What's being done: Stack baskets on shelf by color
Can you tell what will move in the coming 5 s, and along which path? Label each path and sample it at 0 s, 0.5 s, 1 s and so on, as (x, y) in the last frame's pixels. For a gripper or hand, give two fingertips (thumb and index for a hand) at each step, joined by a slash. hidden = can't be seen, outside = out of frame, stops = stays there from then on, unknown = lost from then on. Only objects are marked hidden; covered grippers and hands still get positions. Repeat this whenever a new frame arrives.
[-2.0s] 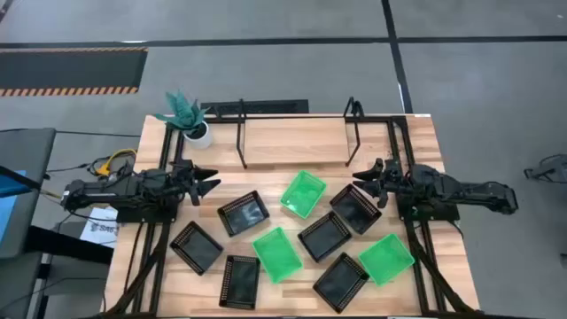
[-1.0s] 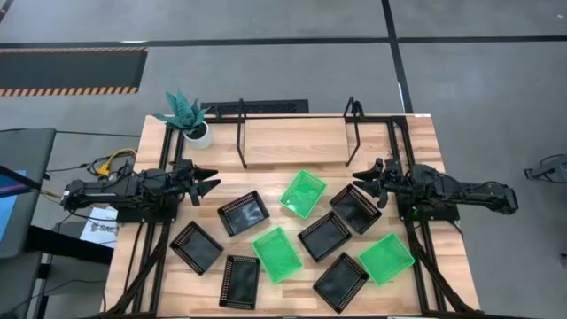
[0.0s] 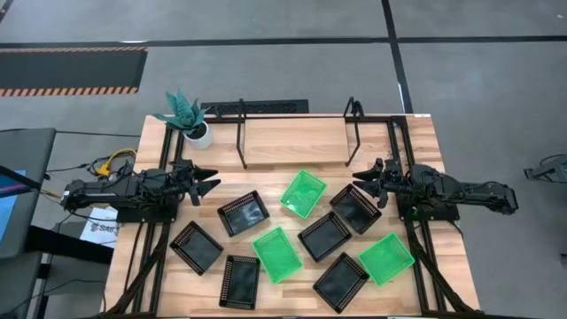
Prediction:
black plastic basket: (355, 208) (355, 208) (355, 208) (355, 208) (355, 208) (355, 208) (355, 208) (355, 208) (357, 208) (357, 205) (343, 185)
robot's left gripper: (218, 173)/(221, 181) (218, 173)/(221, 181) (218, 173)/(221, 181) (216, 168)/(220, 175) (214, 161)/(217, 168) (209, 152)/(212, 162) (211, 153)/(217, 164) (208, 152)/(213, 164) stops
robot's right gripper: (352, 182)/(352, 175) (352, 182)/(352, 175) (353, 181)/(353, 173) (353, 180)/(353, 172) (357, 167)/(358, 160) (359, 151)/(364, 144) (367, 184)/(375, 178) (358, 196)/(365, 188) (362, 198)/(368, 192) (364, 195)/(365, 195) (356, 182)/(357, 181)

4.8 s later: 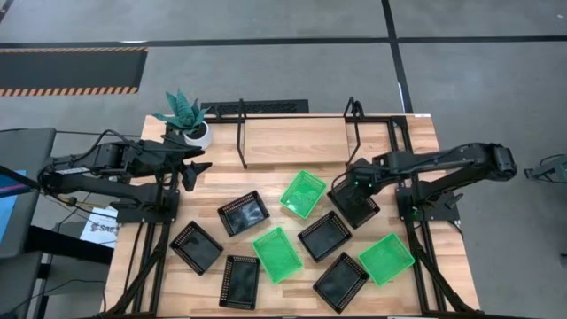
black plastic basket: (353, 203) (326, 159) (305, 133) (296, 135) (294, 137) (296, 137) (292, 137) (281, 137) stops
robot's right gripper: (361, 190)/(361, 190) (329, 147)/(329, 147) (322, 122)/(324, 122) (305, 130)/(307, 130) (303, 129)/(308, 129) (314, 128)/(322, 127) (311, 141)/(314, 140) (294, 135)/(297, 134) (291, 129)/(293, 128) (288, 129)/(290, 127) (293, 101)/(296, 99)

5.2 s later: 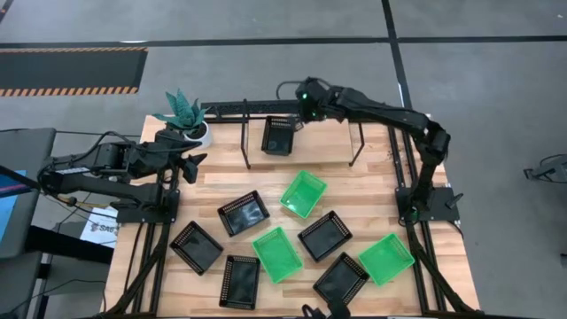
green plastic basket: (303, 194) (303, 194) (303, 194) (303, 194) (303, 194) (303, 194) (303, 194) (304, 193) (301, 183) (305, 154) (309, 143)
robot's right gripper: (299, 113)/(302, 111) (301, 131)/(304, 129) (289, 129)/(292, 127) (287, 139)/(290, 137) (294, 143)/(297, 141) (319, 182)/(324, 175) (312, 182)/(320, 172) (313, 183)/(319, 177) (312, 172)/(313, 172) (316, 135)/(316, 134) (315, 121)/(315, 120)

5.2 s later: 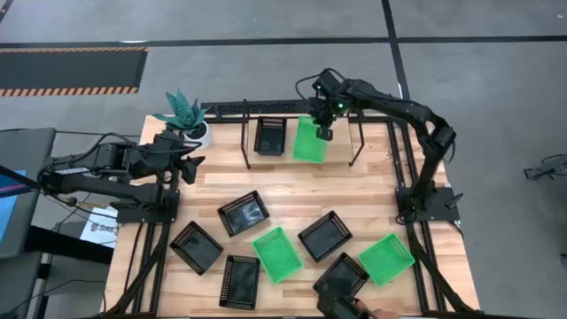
black plastic basket: (324, 236) (324, 236) (324, 236) (324, 236) (324, 236) (324, 236) (324, 236) (324, 236) (325, 235) (327, 230) (328, 224)
human hand: (359, 315)/(356, 301) (349, 311)/(345, 291) (343, 304)/(340, 280) (351, 313)/(350, 291) outside outside outside outside outside outside outside
robot's right gripper: (314, 123)/(314, 122) (310, 122)/(310, 120) (308, 118)/(308, 112) (322, 120)/(327, 111) (340, 182)/(345, 172) (342, 211)/(349, 203) (313, 235)/(318, 227) (308, 253)/(312, 246) (305, 253)/(313, 244) (308, 246)/(313, 240) (312, 243)/(315, 239)

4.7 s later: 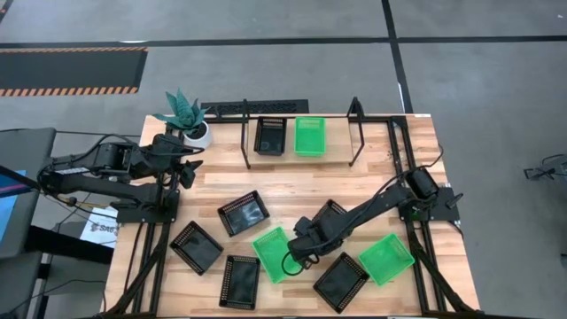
black plastic basket: (328, 225) (328, 224) (329, 223) (322, 199) (312, 161) (327, 122) (330, 113) (326, 107) (332, 109) (339, 110) (346, 111)
robot's right gripper: (313, 243)/(313, 243) (311, 244)/(316, 238) (315, 242)/(317, 238) (316, 241)/(316, 240) (307, 188)/(307, 188) (324, 144)/(324, 144) (325, 136)/(326, 135) (323, 130)/(323, 129) (330, 122)/(331, 122) (335, 127)/(335, 126) (343, 130)/(343, 129)

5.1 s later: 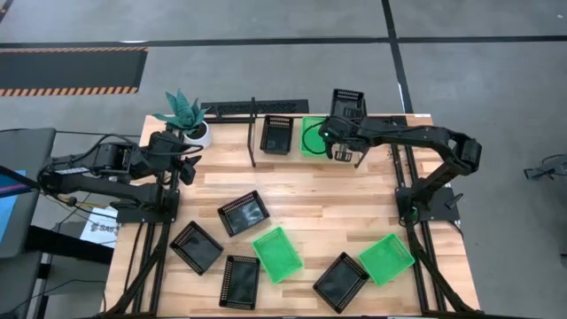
black plastic basket: (347, 112) (347, 114) (347, 117) (346, 121) (346, 128) (344, 130) stops
robot's right gripper: (343, 130)/(343, 130) (344, 134)/(344, 133) (345, 135)/(345, 135) (344, 140)/(344, 139) (345, 147)/(345, 147) (334, 147)/(334, 147) (336, 151)/(336, 150) (340, 153)/(341, 149) (326, 151)/(327, 141) (302, 156)/(303, 146) (303, 157)/(304, 148)

